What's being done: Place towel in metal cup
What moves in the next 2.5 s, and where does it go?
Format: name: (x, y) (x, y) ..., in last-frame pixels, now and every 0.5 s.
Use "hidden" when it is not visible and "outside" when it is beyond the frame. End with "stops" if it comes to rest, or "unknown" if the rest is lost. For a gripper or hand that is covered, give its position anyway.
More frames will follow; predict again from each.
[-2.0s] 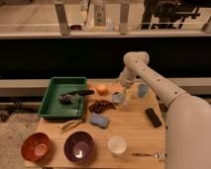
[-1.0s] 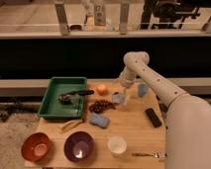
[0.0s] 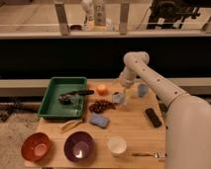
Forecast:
orange carrot: hidden hidden hidden (139, 113) (139, 97) (138, 97)

